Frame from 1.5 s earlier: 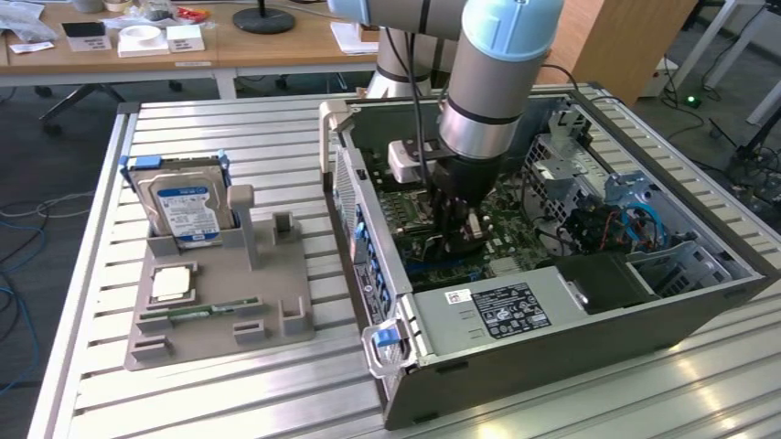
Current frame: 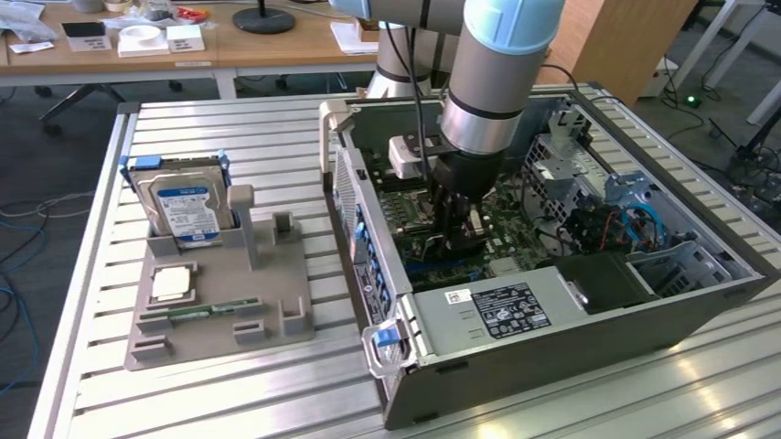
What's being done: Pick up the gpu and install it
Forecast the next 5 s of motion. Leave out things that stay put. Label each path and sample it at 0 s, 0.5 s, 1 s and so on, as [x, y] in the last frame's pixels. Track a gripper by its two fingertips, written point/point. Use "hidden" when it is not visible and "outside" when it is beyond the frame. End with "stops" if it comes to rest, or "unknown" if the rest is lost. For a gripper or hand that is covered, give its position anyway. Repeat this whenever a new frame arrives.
gripper: [378, 236]/[387, 254] [378, 236]/[387, 254] [379, 234]/[388, 251] [380, 228]/[389, 246] [381, 222]/[390, 240] [382, 216]/[392, 234] [383, 210]/[393, 228] [385, 203]/[394, 222] [386, 197]/[396, 216] stops

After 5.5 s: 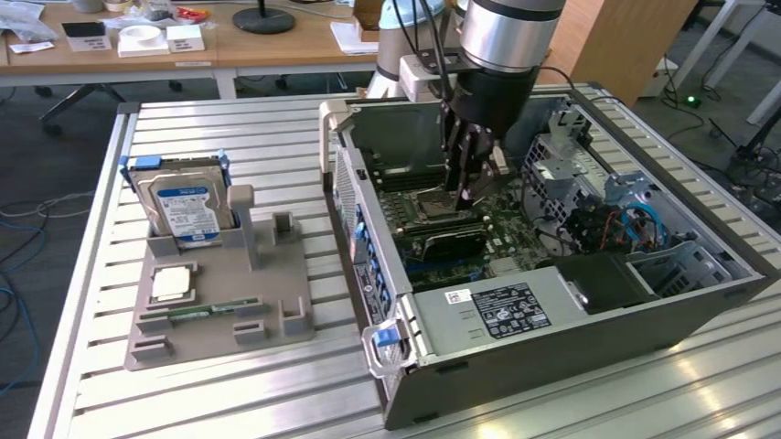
gripper: [387, 192]/[397, 210] [387, 192]/[397, 210] [389, 197]/[394, 205] [391, 201]/[392, 201] [391, 201]/[392, 201] [391, 201]/[392, 201] [390, 199]/[391, 199] [389, 198]/[389, 199] [387, 207]/[387, 207] stops

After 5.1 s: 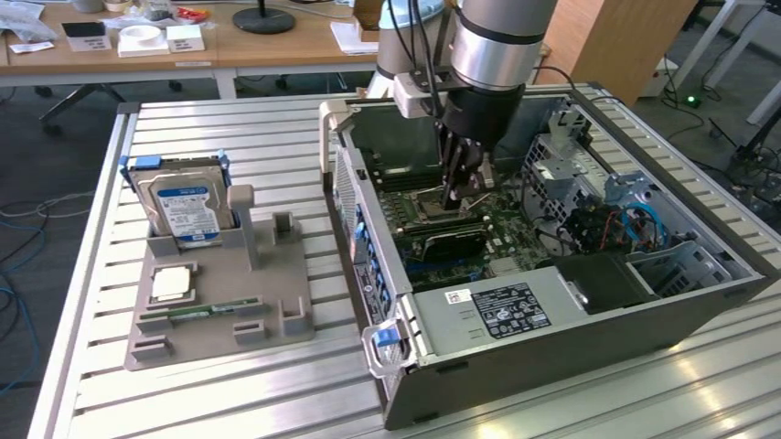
gripper: [386, 208]/[386, 208] [385, 210]/[386, 210] [385, 214]/[385, 215] [386, 217]/[386, 218] [386, 219]/[386, 220] stops

